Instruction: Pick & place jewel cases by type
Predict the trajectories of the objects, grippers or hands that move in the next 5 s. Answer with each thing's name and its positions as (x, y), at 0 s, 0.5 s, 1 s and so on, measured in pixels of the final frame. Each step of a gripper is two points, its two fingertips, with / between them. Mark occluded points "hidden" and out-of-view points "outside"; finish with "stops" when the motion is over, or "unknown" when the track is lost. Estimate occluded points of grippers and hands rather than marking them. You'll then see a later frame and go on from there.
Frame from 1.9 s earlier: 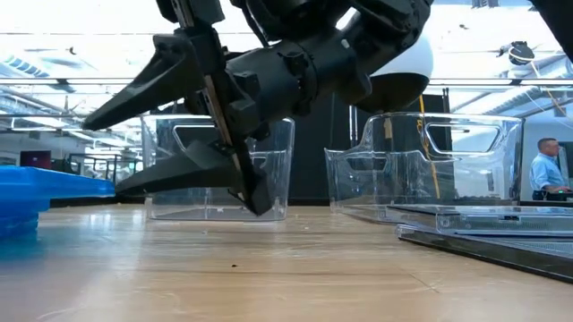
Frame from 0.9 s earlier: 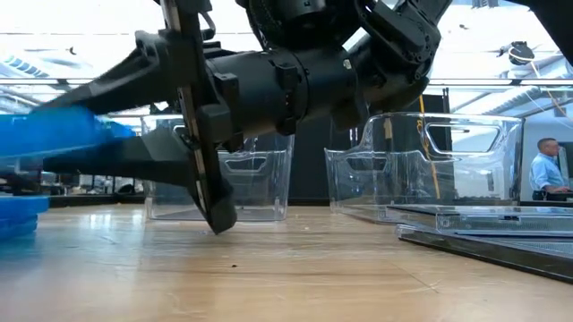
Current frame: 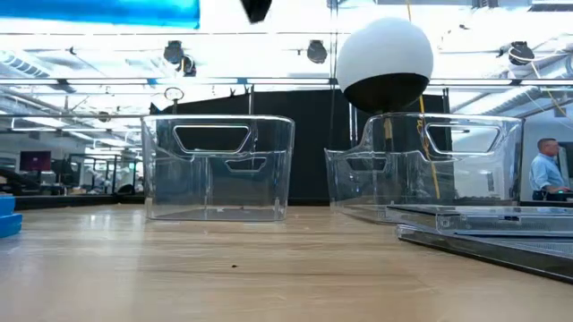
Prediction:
blue plastic disc case: (94, 9) (220, 20) (228, 96) (232, 148) (236, 158) (231, 167) (227, 169) (224, 169) (221, 180) (218, 201) (217, 209)
clear plastic bin: (426, 168) (426, 168) (426, 168) (426, 168) (426, 168) (411, 168) (405, 168) stops
right gripper: outside (243, 7)/(246, 13) (247, 82)/(252, 86) (248, 122)/(256, 129) (252, 124)/(260, 132) (250, 130)/(258, 138) (244, 128)/(259, 143) (235, 122)/(262, 148) (254, 99)/(278, 122) (293, 65)/(303, 74) (355, 52)/(359, 52)

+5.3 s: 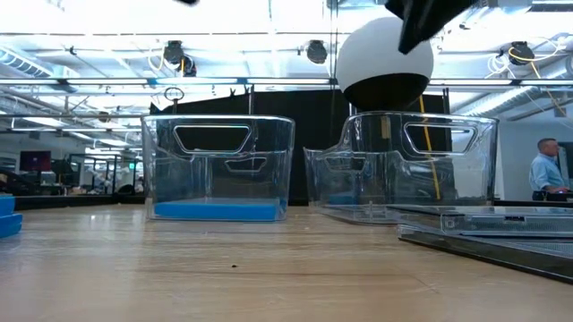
right gripper: (402, 52)/(406, 50) (432, 94)/(414, 93) (454, 121)/(423, 121) (452, 132)/(427, 135) (435, 147)/(422, 149) (421, 149)/(411, 149) (407, 152)/(401, 150) (404, 135)/(398, 134) (405, 115)/(398, 114) outside outside
left gripper: (188, 3)/(194, 2) (190, 76)/(203, 76) (190, 121)/(207, 121) (191, 129)/(204, 129) (194, 140)/(201, 139) (194, 145)/(200, 143) (194, 149)/(199, 148) (188, 130)/(197, 130) (180, 105)/(196, 108) outside outside

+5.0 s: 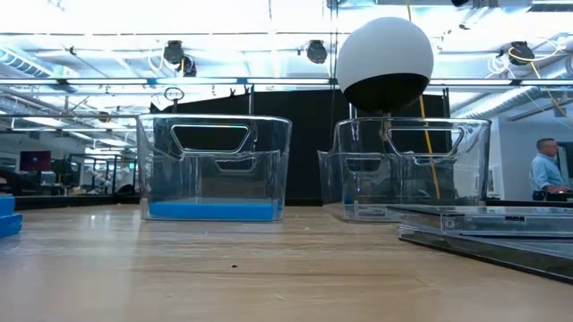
right gripper: outside outside (443, 3)/(447, 5) (426, 23)/(429, 26) (417, 38)/(419, 42) (413, 46)/(415, 49) (414, 47)/(417, 50) (432, 35)/(436, 39) (438, 32)/(442, 35) (499, 60)/(495, 58) (559, 131)/(541, 115)
left gripper: outside outside outside outside (99, 34)/(102, 30) (131, 87)/(134, 82) (136, 94)/(140, 89) (66, 96)/(71, 91) outside outside (104, 61)/(109, 55)

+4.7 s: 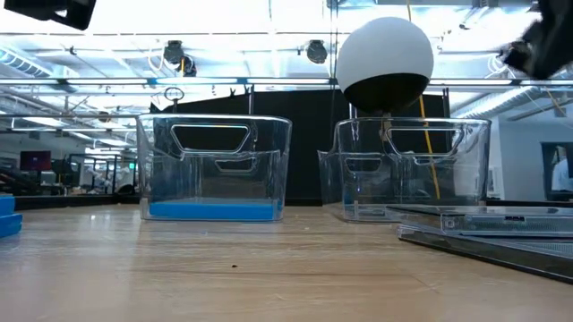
clear jewel case: (500, 219) (500, 219) (500, 219) (500, 219) (500, 219) (500, 219) (500, 219) (512, 219) (510, 219) stops
right gripper: (540, 79)/(530, 73) (571, 165)/(548, 143) (571, 185)/(561, 172) (570, 208)/(549, 202) (552, 214)/(532, 207) (544, 215)/(524, 207) (553, 215)/(534, 208) (558, 215)/(538, 208) (571, 215)/(551, 208) (571, 215)/(551, 209) (571, 216)/(555, 209)
left gripper: outside (104, 61)/(109, 55) (258, 49)/(273, 31) (367, 113)/(373, 102) (388, 151)/(393, 142) (386, 169)/(392, 160) (400, 207)/(406, 200) (420, 210)/(426, 204) (426, 202)/(432, 196) (433, 192)/(440, 185) (414, 198)/(421, 191)

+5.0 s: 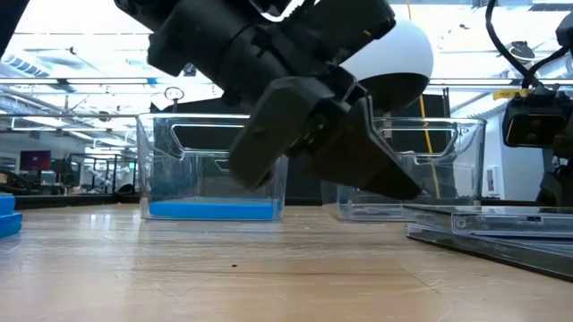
right gripper: (571, 216)/(555, 209) (571, 216)/(555, 209) (571, 216)/(557, 209) (571, 214)/(565, 207) (571, 213)/(568, 206) stops
left gripper: (414, 198)/(421, 191) (411, 197)/(418, 190) (418, 222)/(425, 215) (417, 220)/(424, 213) (418, 214)/(425, 208) (423, 208)/(430, 202) (429, 192)/(436, 185) (428, 179)/(435, 172) (434, 188)/(441, 180) (435, 196)/(442, 188) (430, 201)/(437, 194)

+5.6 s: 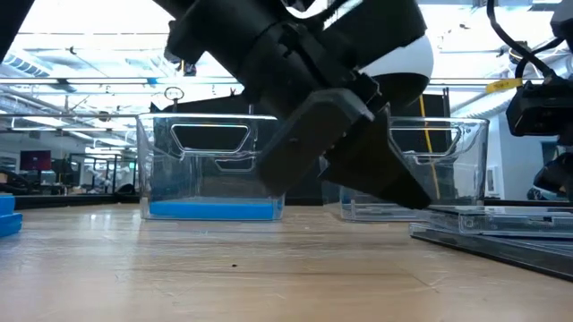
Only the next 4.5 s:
clear jewel case: (513, 219) (519, 220) (525, 221) (529, 221) (530, 221) (529, 221) (526, 209) (515, 140) (530, 46) (417, 52)
right gripper: (571, 213)/(569, 206) (571, 214)/(566, 207) (571, 216)/(562, 209) (571, 216)/(557, 209) (571, 216)/(553, 209) (571, 215)/(556, 209) (571, 205)/(567, 202) (569, 143)/(564, 148) (543, 59)/(537, 61) (436, 64)/(430, 63)
left gripper: (424, 208)/(431, 201) (435, 213)/(443, 206) (447, 218)/(455, 211) (457, 217)/(464, 210) (461, 214)/(468, 207) (458, 212)/(465, 206) (448, 199)/(455, 192) (428, 202)/(435, 195) (374, 236)/(383, 229) (342, 241)/(353, 233)

